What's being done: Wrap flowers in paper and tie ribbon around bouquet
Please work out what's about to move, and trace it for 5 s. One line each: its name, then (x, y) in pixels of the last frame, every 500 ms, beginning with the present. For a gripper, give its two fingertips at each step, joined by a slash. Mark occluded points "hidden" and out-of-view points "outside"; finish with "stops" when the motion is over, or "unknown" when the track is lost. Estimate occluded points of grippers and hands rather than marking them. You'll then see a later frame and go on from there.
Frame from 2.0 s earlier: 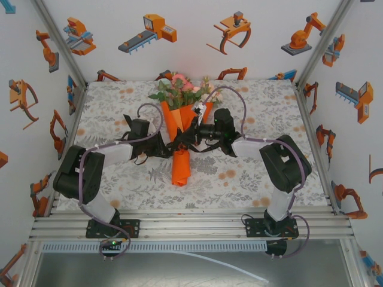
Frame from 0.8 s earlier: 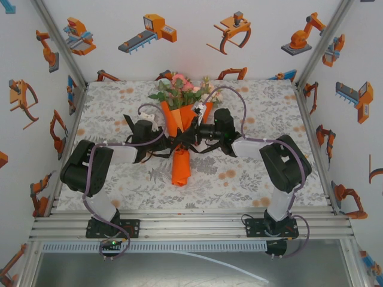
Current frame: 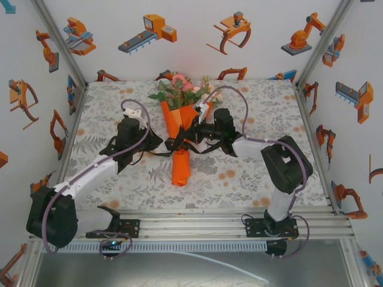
robot's left gripper: (158, 131)/(158, 131) (159, 136)/(167, 138) (166, 132)/(171, 133) (164, 129)/(164, 129) (176, 144)/(176, 144) (193, 148)/(200, 148) (166, 131)/(176, 131) (162, 135)/(171, 130) (169, 132)/(169, 132) stops
robot's right gripper: (181, 126)/(181, 126) (182, 126)/(182, 126) (182, 130)/(182, 130) (183, 129)/(183, 129) (183, 122)/(183, 122) (182, 124)/(182, 124) (180, 131)/(180, 131) (174, 141)/(174, 141) (175, 139)/(179, 136) (169, 155)/(175, 155) (169, 157)/(177, 159)

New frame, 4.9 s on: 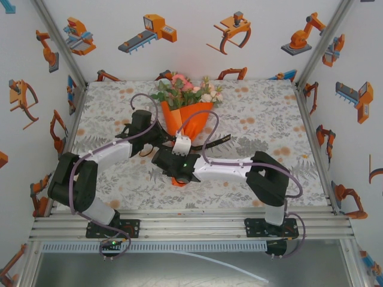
robot's left gripper: (167, 129)/(167, 129) (167, 131)/(167, 131) (168, 130)/(168, 130) (168, 130)/(168, 130) (166, 129)/(166, 129) (170, 135)/(170, 135) (164, 134)/(164, 134) (159, 130)/(159, 130) (159, 130)/(159, 130) (160, 130)/(160, 130) (166, 127)/(170, 126)
robot's right gripper: (170, 157)/(177, 159) (169, 154)/(177, 157) (172, 153)/(180, 156) (179, 152)/(179, 153) (181, 154)/(181, 154) (199, 139)/(199, 139) (193, 146)/(193, 146) (188, 140)/(188, 140) (187, 141)/(192, 139) (184, 137)/(188, 135) (187, 138)/(187, 138)

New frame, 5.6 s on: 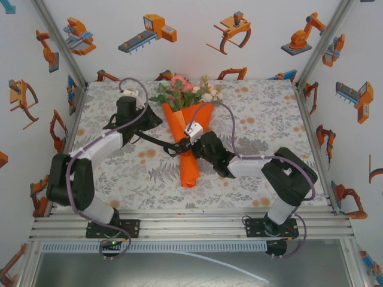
robot's left gripper: (155, 113)/(159, 112) (178, 138)/(183, 138) (182, 138)/(182, 138) (184, 137)/(184, 137) (185, 136)/(185, 136) (177, 128)/(182, 128) (179, 135)/(181, 134) (181, 137)/(183, 136) (183, 136)/(185, 135) (184, 137)/(187, 136) (185, 138)/(188, 137)
robot's right gripper: (187, 137)/(187, 137) (187, 140)/(187, 140) (188, 145)/(190, 142) (184, 144)/(190, 137) (186, 139)/(189, 136) stops

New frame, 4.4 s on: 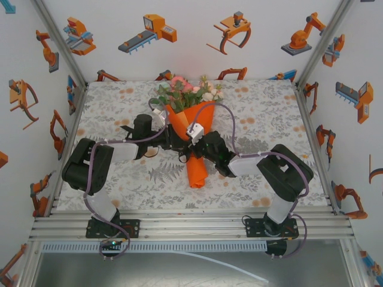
robot's left gripper: (184, 137)/(186, 136) (184, 137)/(188, 136) (186, 138)/(187, 137) (185, 134)/(185, 134) (181, 133)/(181, 133) (184, 133)/(184, 133) (184, 133)/(184, 133) (181, 132)/(186, 132) (172, 141)/(181, 146) (182, 149)/(191, 155) (187, 147)/(187, 147)
robot's right gripper: (186, 138)/(186, 138) (187, 137)/(187, 137) (187, 138)/(187, 138) (190, 143)/(191, 141) (193, 150)/(200, 144) (188, 128)/(195, 124) (187, 134)/(191, 132) (190, 129)/(190, 129) (192, 124)/(192, 124) stops

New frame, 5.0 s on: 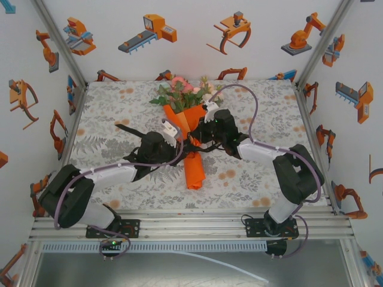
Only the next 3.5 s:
robot's left gripper: (186, 147)/(186, 147) (170, 139)/(170, 139) (153, 143)/(153, 143) (141, 147)/(141, 147) (142, 149)/(142, 149) (121, 135)/(137, 130) (92, 147)/(112, 139) (105, 136)/(125, 132)
robot's right gripper: (193, 124)/(193, 124) (206, 125)/(206, 125) (220, 132)/(220, 132) (231, 138)/(231, 138) (236, 140)/(236, 140) (242, 123)/(254, 127) (269, 140)/(289, 146) (264, 134)/(284, 139)

